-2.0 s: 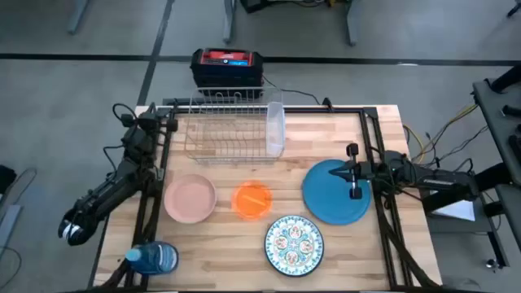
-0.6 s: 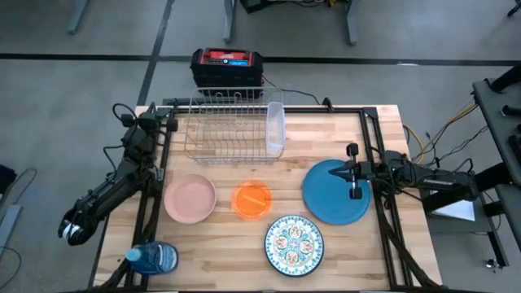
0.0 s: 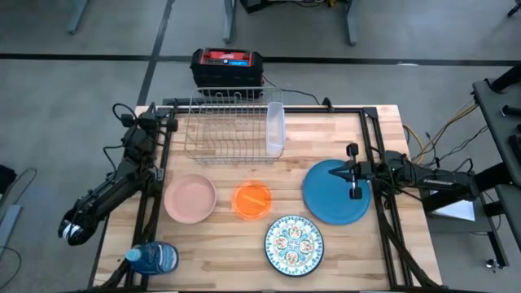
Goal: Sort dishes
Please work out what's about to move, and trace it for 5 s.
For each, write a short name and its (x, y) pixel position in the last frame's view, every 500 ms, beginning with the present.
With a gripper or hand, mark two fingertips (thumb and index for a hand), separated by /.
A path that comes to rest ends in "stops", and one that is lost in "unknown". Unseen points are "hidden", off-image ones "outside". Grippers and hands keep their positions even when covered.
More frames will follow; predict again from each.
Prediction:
robot's left gripper: (154, 102)/(154, 102) (154, 102)/(154, 102) (154, 102)/(154, 102) (154, 102)/(154, 102) (157, 102)/(157, 102) (169, 91)/(169, 91) (168, 83)/(168, 83) (182, 92)/(182, 92) (197, 97)/(197, 97) (209, 96)/(209, 96) (215, 93)/(215, 93)
robot's right gripper: (328, 172)/(328, 172) (328, 172)/(328, 172) (328, 172)/(328, 172) (328, 172)/(328, 172) (329, 171)/(329, 171) (330, 168)/(330, 168) (329, 162)/(329, 162) (330, 162)/(330, 162) (334, 148)/(334, 148) (336, 141)/(337, 141) (335, 152)/(335, 152)

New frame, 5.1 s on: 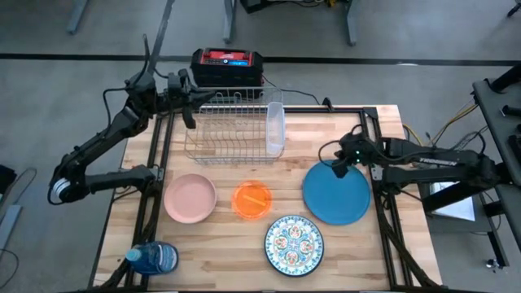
blue plate: (336, 192) (336, 192) (336, 192) (336, 192) (335, 192) (334, 191) (329, 194) (326, 175) (323, 159) (320, 151) (319, 153)
robot's right gripper: (333, 156)/(333, 156) (330, 161)/(331, 159) (324, 155)/(325, 149) (324, 163)/(323, 159) (323, 166)/(322, 161) (321, 166)/(320, 163) (322, 160)/(322, 160) (325, 140)/(325, 140) (328, 134)/(328, 134) (330, 133)/(330, 133) (325, 147)/(325, 147)

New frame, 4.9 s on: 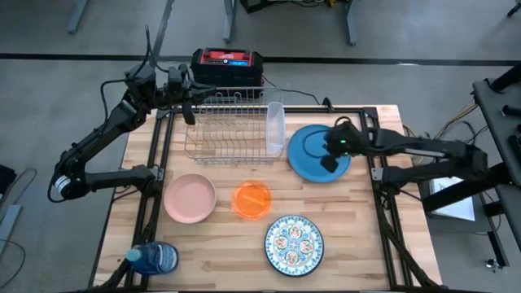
blue plate: (319, 153) (319, 153) (318, 157) (323, 179) (323, 179) (323, 179) (324, 179) (327, 179) (329, 179) (328, 177) (323, 174)
robot's right gripper: (323, 147)/(323, 147) (320, 153)/(320, 153) (318, 165)/(318, 165) (325, 187)/(325, 187) (321, 154)/(321, 154) (323, 147)/(326, 144) (321, 149)/(323, 140) (320, 153)/(320, 144) (318, 159)/(318, 151) (318, 156)/(318, 155) (319, 148)/(319, 148)

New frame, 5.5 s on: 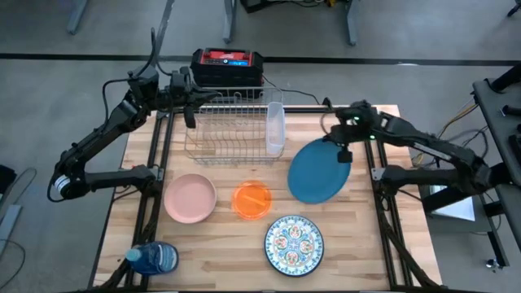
blue plate: (319, 170) (324, 180) (352, 205) (339, 194) (287, 141) (255, 113) (229, 101) (213, 100) (208, 105) (208, 107) (208, 109)
human hand: outside outside outside outside outside (314, 265)/(306, 263) (280, 249)/(270, 248) (247, 242)/(237, 242) (237, 244)/(226, 243) stops
robot's left gripper: (217, 94)/(217, 94) (219, 95)/(219, 95) (222, 100)/(222, 100) (223, 102)/(223, 102) (211, 86)/(211, 86) (182, 57)/(182, 57) (158, 38)/(158, 38) (143, 35)/(143, 35) (146, 39)/(146, 39) (150, 39)/(150, 39) (155, 39)/(155, 39)
robot's right gripper: (323, 139)/(323, 139) (327, 144)/(327, 144) (348, 167)/(348, 167) (334, 149)/(334, 149) (307, 95)/(307, 95) (268, 77)/(268, 77) (239, 69)/(239, 69) (219, 77)/(219, 77) (214, 87)/(214, 87) (215, 91)/(215, 91) (210, 92)/(210, 92)

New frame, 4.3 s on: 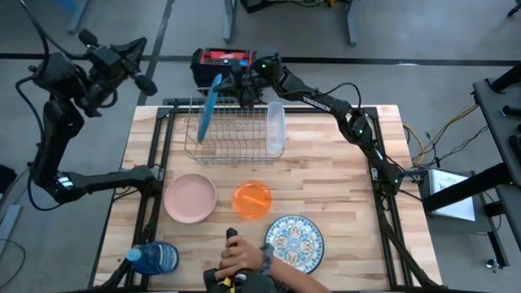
blue plate: (208, 107) (208, 107) (208, 111) (208, 114) (208, 117) (205, 117) (198, 120) (191, 121) stops
robot's left gripper: (147, 39)/(147, 39) (154, 39)/(154, 39) (155, 40)/(155, 40) (156, 41)/(156, 41) (156, 41)/(156, 41) (156, 41)/(156, 41) (156, 41)/(156, 41) (157, 41)/(157, 41) (175, 59)/(175, 59) (212, 99)/(212, 99) (226, 138)/(226, 138)
robot's right gripper: (215, 91)/(215, 91) (213, 91)/(213, 91) (210, 93)/(210, 93) (211, 98)/(211, 98) (212, 101)/(212, 101) (211, 100)/(210, 98) (211, 101)/(209, 96) (211, 101)/(209, 96) (219, 63)/(219, 58) (264, 74)/(264, 74) (281, 115)/(281, 115)

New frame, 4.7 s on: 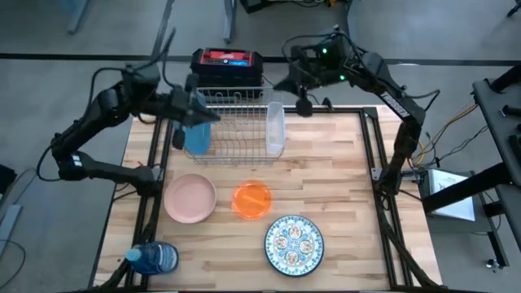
blue and white patterned plate: (294, 245) (294, 245) (294, 245) (294, 245) (294, 245) (294, 245) (294, 245) (294, 245) (295, 242) (297, 230) (296, 218)
robot's left gripper: (221, 122)/(221, 122) (226, 146)/(226, 146) (230, 152)/(230, 152) (244, 165)/(244, 165) (251, 180)/(251, 180) (252, 180)/(252, 180) (253, 179)/(253, 179) (253, 180)/(253, 180) (253, 180)/(253, 180) (253, 181)/(253, 181) (260, 184)/(260, 184)
robot's right gripper: (276, 93)/(276, 93) (285, 130)/(285, 130) (308, 153)/(308, 153) (314, 187)/(314, 187) (308, 200)/(308, 195) (300, 210)/(301, 201) (292, 220)/(291, 212) (292, 220)/(291, 214) (291, 214)/(291, 214) (295, 198)/(295, 198) (293, 188)/(293, 188)

